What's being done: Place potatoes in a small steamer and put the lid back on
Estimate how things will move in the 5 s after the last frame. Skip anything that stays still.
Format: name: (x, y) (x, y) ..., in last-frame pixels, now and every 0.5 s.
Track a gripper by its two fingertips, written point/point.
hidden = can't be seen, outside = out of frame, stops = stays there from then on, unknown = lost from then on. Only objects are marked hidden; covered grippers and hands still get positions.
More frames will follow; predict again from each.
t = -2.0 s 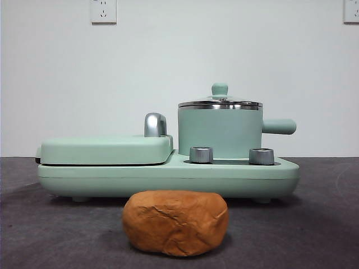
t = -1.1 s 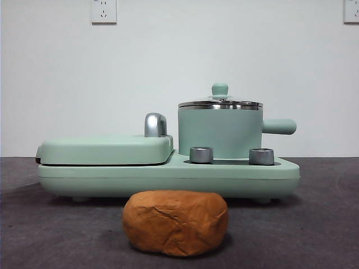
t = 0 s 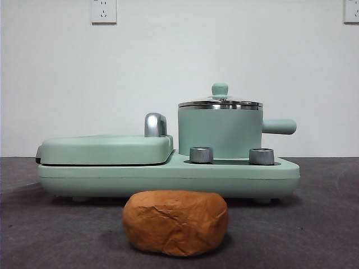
glass lid with green knob: (220, 99) (220, 99) (220, 99) (220, 99) (220, 99) (220, 99) (220, 99) (218, 92) (200, 44) (180, 0) hidden
left gripper: outside (144, 31)/(167, 21) (185, 55)/(207, 46) (211, 76)/(234, 70) (211, 85)/(235, 80) (212, 91)/(236, 87) (215, 96)/(235, 93) (221, 85)/(231, 84) (217, 67)/(227, 65) outside outside

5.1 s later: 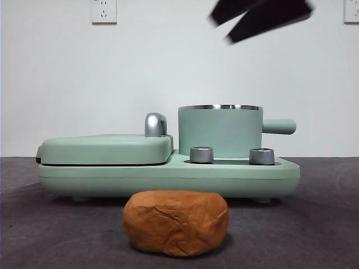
brown potato: (176, 222) (176, 222) (177, 220) (216, 164) (246, 48) (226, 68) (220, 93) hidden hidden hidden hidden
right gripper: (213, 22)/(229, 41) (178, 163)/(193, 153) (168, 231)/(186, 215) (214, 163)/(229, 156) (239, 43)/(257, 41) (219, 65)/(234, 64) (213, 99)/(229, 98) (217, 90)/(231, 90) (229, 24)/(240, 28) outside outside

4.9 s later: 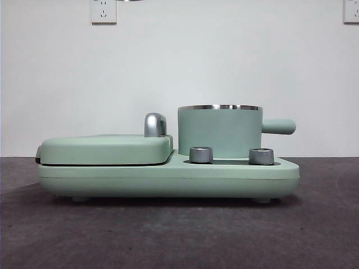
glass lid with green knob: (128, 0) (155, 3) (180, 35) (193, 65) (210, 76) (216, 90) (221, 94) (222, 97) stops
left gripper: outside outside (183, 21)/(195, 19) (196, 54)/(207, 52) (213, 65)/(223, 63) (219, 80)/(229, 78) (224, 85)/(234, 83) (225, 90)/(235, 88) (224, 93)/(234, 91) (223, 93)/(234, 92) (214, 95)/(237, 94)

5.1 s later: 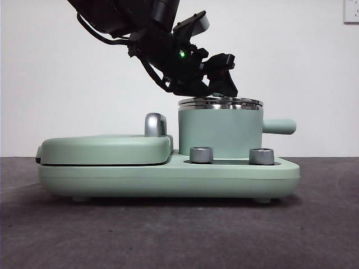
left gripper: (213, 95)/(237, 95) (200, 68)/(227, 61) (117, 4)/(136, 8) outside outside outside outside outside outside outside outside

